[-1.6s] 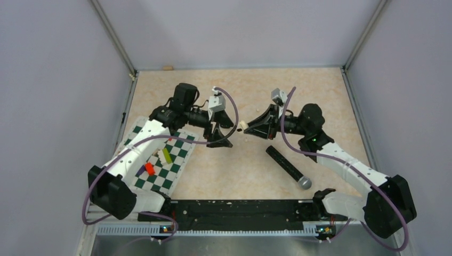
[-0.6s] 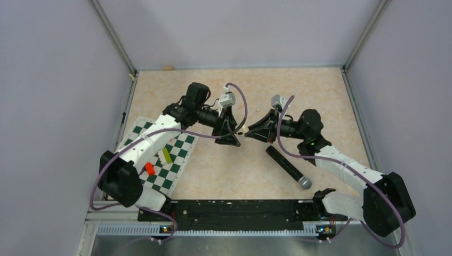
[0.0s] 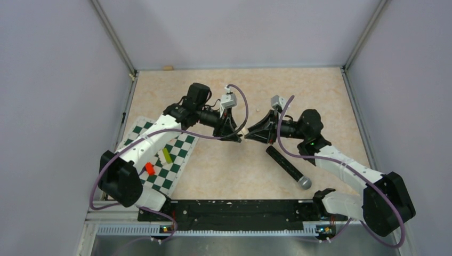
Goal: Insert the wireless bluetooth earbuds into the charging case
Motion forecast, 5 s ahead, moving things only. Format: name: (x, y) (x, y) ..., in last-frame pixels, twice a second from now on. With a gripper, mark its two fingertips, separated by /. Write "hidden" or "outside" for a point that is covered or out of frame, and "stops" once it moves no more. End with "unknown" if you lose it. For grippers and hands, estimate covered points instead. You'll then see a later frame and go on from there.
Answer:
beige earbud charging case: (244, 132) (244, 132) (243, 133) (242, 133) (241, 133) (221, 121) (205, 112) (206, 116) (207, 120) stops
robot's left gripper: (242, 136)/(242, 141) (243, 138)/(243, 143) (243, 138)/(243, 142) (243, 142)/(242, 146) (237, 137)/(237, 141) (208, 101)/(210, 106) (209, 116)/(211, 120) (210, 120)/(212, 125) (211, 122)/(212, 127) stops
robot's right gripper: (245, 133)/(245, 131) (245, 133)/(245, 131) (245, 135)/(245, 130) (251, 128)/(253, 121) (256, 110)/(261, 99) (262, 95)/(271, 91) (254, 120)/(261, 114) (251, 106)/(258, 100) (260, 117)/(265, 111) (258, 110)/(262, 104) (256, 112)/(260, 107)

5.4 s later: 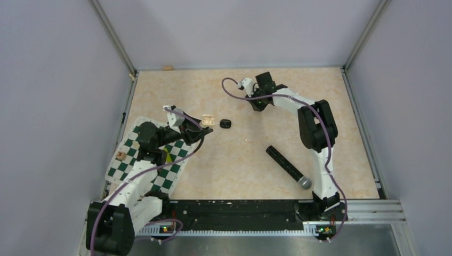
robot's right gripper: (254, 109)/(255, 108) (254, 113)/(255, 112) (258, 116)/(260, 115) (265, 116)/(268, 110) (264, 125)/(267, 120) (259, 133)/(262, 128) (260, 122)/(263, 118) (258, 128)/(261, 125) stops

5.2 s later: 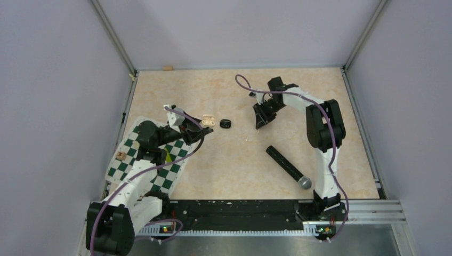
robot's right gripper: (257, 129)/(259, 127) (256, 130)/(259, 127) (257, 132)/(258, 130) (255, 133)/(256, 132) (254, 128)/(255, 125) (254, 127)/(256, 124) (262, 117)/(264, 114) (261, 122)/(263, 119) (260, 122)/(262, 120) (261, 128)/(263, 126) (265, 132)/(266, 130)

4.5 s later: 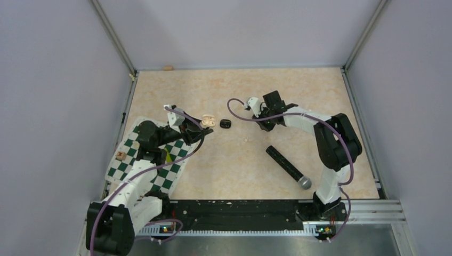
robot's right gripper: (262, 128)/(263, 126) (265, 132)/(266, 130) (269, 126)/(270, 124) (270, 134)/(271, 132) (263, 139)/(264, 138) (257, 136)/(258, 133) (260, 138)/(263, 129) (260, 138)/(262, 130) (258, 138)/(260, 133) (258, 136)/(258, 134) (257, 135)/(259, 127)

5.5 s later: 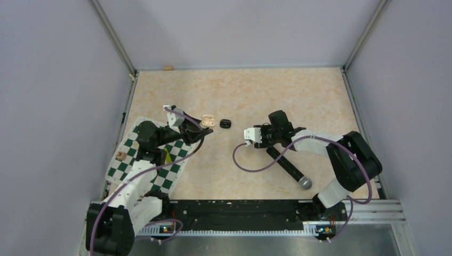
robot's right gripper: (260, 141)/(259, 132) (257, 140)/(257, 134) (256, 137)/(256, 132) (261, 139)/(261, 133) (258, 140)/(259, 135) (256, 140)/(258, 134) (257, 137)/(259, 132) (259, 142)/(260, 134) (256, 140)/(256, 132) (255, 137)/(255, 134) (252, 135)/(252, 134)

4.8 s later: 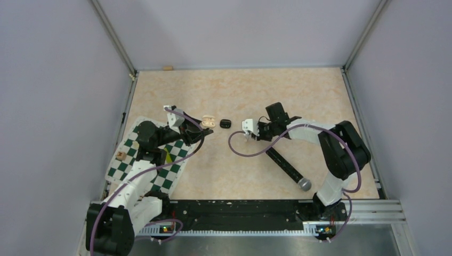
beige earbud charging case: (208, 122) (212, 124) (223, 128) (223, 126) (224, 123) (225, 122) (232, 123) (233, 122) (235, 124) (246, 131) (249, 137)
beige wireless earbud: hidden (248, 122) (248, 127) (252, 125) (256, 123) (262, 123) (273, 125) (273, 128) (273, 128) hidden (273, 128)
robot's left gripper: (211, 125)/(213, 130) (216, 128)/(217, 134) (227, 128)/(227, 134) (229, 127)/(230, 132) (228, 126)/(230, 130) (229, 124)/(232, 127) (232, 126)/(235, 128) (233, 125)/(235, 128) (233, 125)/(235, 128) (246, 135)/(247, 139) (249, 141)/(249, 145)
robot's right gripper: (254, 138)/(254, 136) (248, 119)/(248, 117) (249, 127)/(248, 126) (250, 127)/(250, 125) (255, 119)/(255, 118) (265, 121)/(266, 121) (276, 124)/(278, 124) (274, 128)/(277, 128) (270, 119)/(277, 119) (255, 127)/(263, 109) (251, 142)/(254, 122)

